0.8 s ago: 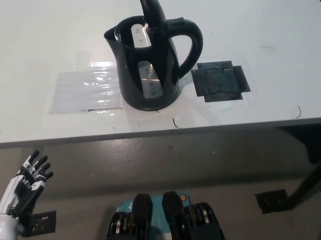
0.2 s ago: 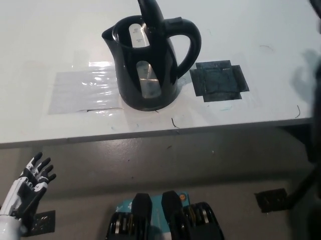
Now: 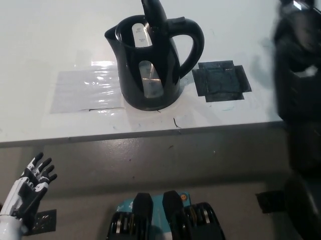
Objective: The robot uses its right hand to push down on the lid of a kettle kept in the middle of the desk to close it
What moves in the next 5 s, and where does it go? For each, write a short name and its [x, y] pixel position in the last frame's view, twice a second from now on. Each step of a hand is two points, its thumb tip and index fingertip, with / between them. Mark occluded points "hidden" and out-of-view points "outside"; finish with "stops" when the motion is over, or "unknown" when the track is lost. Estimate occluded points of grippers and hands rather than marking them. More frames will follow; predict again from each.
black kettle lid: [153, 11] [153, 11] [153, 11] [153, 11] [152, 11] [150, 11] [135, 23] [134, 24] [136, 25] [136, 28] [138, 29]
left robot hand: [56, 175]/[42, 155] [57, 176]/[43, 154] [61, 179]/[46, 158] [60, 181]/[45, 159] [60, 182]/[45, 160] [64, 179]/[49, 157] [78, 175]/[65, 153] [95, 169]/[83, 145] [106, 166]/[94, 143] [102, 165]/[91, 141] [99, 163]/[86, 140]

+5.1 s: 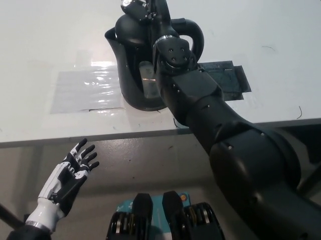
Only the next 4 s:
left robot hand: [98, 163]/[85, 140] [98, 156]/[85, 133] [98, 157]/[85, 133] [95, 166]/[82, 142] [92, 173]/[79, 149] [90, 179]/[78, 155] [86, 181]/[74, 157] [71, 178]/[59, 155] [62, 175]/[49, 153]
right robot hand: [119, 0]/[141, 0] [106, 9]/[131, 0] [102, 20]/[129, 0] [103, 14]/[129, 0] [132, 4]/[154, 0] [193, 26]/[214, 7] outside outside [316, 142]/[320, 126]

